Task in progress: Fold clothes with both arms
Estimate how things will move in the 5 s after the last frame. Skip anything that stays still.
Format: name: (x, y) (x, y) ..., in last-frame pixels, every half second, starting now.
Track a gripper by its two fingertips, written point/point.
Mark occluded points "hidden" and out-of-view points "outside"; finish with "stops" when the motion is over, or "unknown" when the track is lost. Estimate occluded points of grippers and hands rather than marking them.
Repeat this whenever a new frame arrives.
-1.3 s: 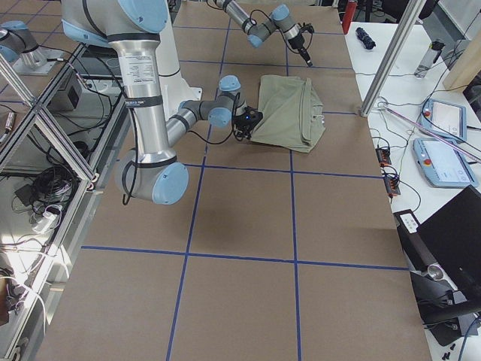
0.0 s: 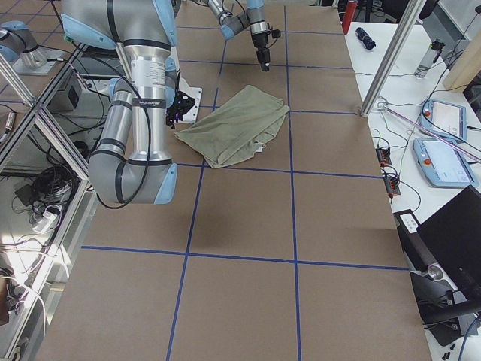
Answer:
olive green shirt: (238, 126) (238, 126) (238, 126) (238, 126) (241, 124) (255, 119) (272, 113) (284, 108) stops
robot's left gripper: (264, 73)/(267, 73) (243, 85)/(247, 88) (240, 88)/(244, 91) (243, 88)/(246, 92) (252, 87)/(252, 88) (286, 80)/(286, 81) (323, 83)/(323, 83) (307, 71)/(310, 72) (297, 65)/(300, 65) stops
robot's right gripper: (181, 121)/(174, 129) (217, 113)/(205, 125) (231, 111)/(219, 124) (236, 113)/(225, 126) (238, 117)/(227, 130) (240, 115)/(228, 128) (242, 112)/(230, 125) (244, 106)/(234, 119) (237, 107)/(237, 119) (236, 111)/(240, 117) (236, 112)/(241, 117)

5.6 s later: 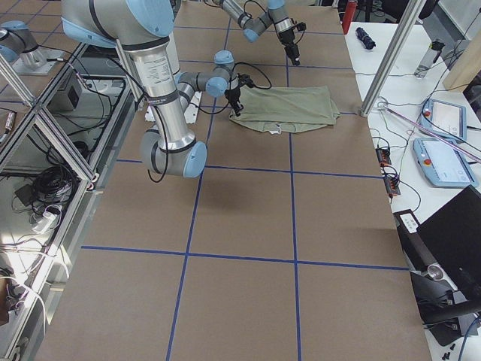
robot's left gripper: (295, 66)/(298, 66) (295, 66)/(298, 66) (294, 66)/(298, 66) (294, 66)/(298, 66) (294, 66)/(298, 66) (294, 66)/(297, 67) (294, 67)/(297, 67) (294, 67)/(297, 67) (289, 69)/(293, 68) (259, 82)/(263, 82) (235, 87)/(239, 89)
robot's right gripper: (238, 116)/(238, 116) (236, 125)/(236, 126) (230, 127)/(230, 127) (229, 124)/(230, 127) (234, 113)/(229, 124) (237, 115)/(230, 125) (236, 116)/(230, 124) (236, 118)/(235, 119) (239, 113)/(238, 114) (235, 116)/(234, 117) (234, 117)/(233, 117)

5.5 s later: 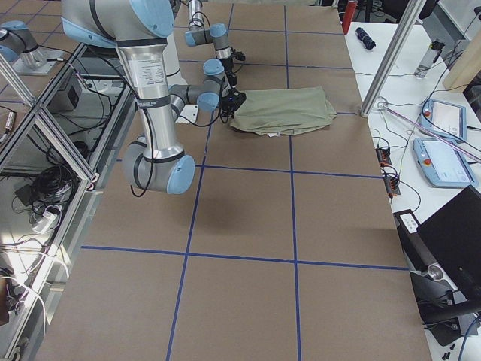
olive green shirt: (281, 111) (281, 111) (280, 111) (279, 111) (277, 111) (274, 112) (271, 112) (265, 114) (269, 114) (274, 115) (279, 115)
robot's left gripper: (231, 91)/(235, 93) (231, 94)/(232, 94) (231, 93)/(231, 93) (227, 92)/(231, 95) (223, 94)/(226, 96) (223, 96)/(224, 96) (218, 88)/(218, 88) (217, 76)/(217, 76) (248, 70)/(249, 70) (271, 76)/(272, 76) (287, 83)/(287, 83)
robot's right gripper: (233, 117)/(233, 117) (233, 117)/(233, 117) (232, 116)/(232, 117) (230, 116)/(230, 117) (230, 116)/(230, 116) (230, 116)/(230, 116) (220, 112)/(220, 113) (221, 102)/(221, 103) (252, 101)/(251, 102) (279, 109)/(278, 110) (293, 118)/(293, 119)

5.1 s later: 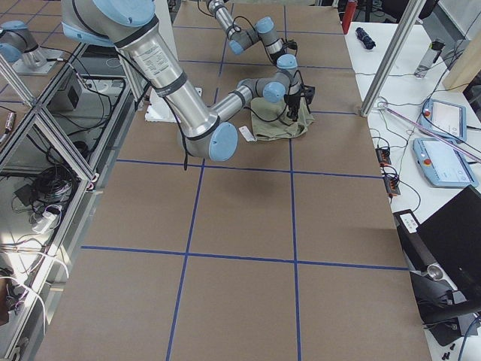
robot's left gripper: (289, 83)/(290, 84) (294, 81)/(297, 82) (294, 70)/(296, 72) (294, 64)/(296, 66) (295, 65)/(296, 66) (294, 65)/(296, 67) (294, 64)/(295, 66) (291, 54)/(291, 57) (288, 24)/(286, 27) (282, 8)/(279, 12) outside/(278, 0)
robot's right gripper: (295, 119)/(295, 121) (312, 113)/(310, 123) (299, 108)/(297, 119) (283, 115)/(283, 115) (288, 118)/(288, 118) (311, 127)/(311, 127) (324, 134)/(324, 134) (318, 161)/(318, 161) (307, 189)/(308, 191) (289, 193)/(291, 209) (286, 192)/(289, 214)

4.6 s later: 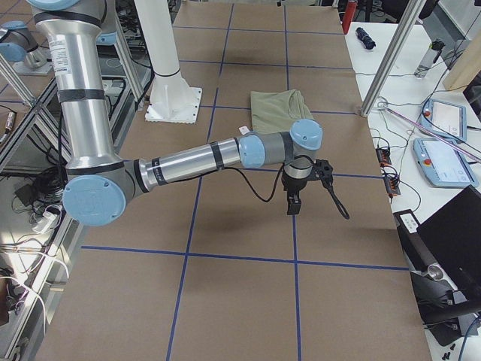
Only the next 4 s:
robot's left gripper: (282, 3)/(279, 8) outside outside outside/(273, 1) outside/(276, 0) outside outside outside outside
robot's right gripper: (287, 192)/(290, 212) (285, 194)/(288, 216) (280, 204)/(283, 226) (269, 207)/(269, 230) stops

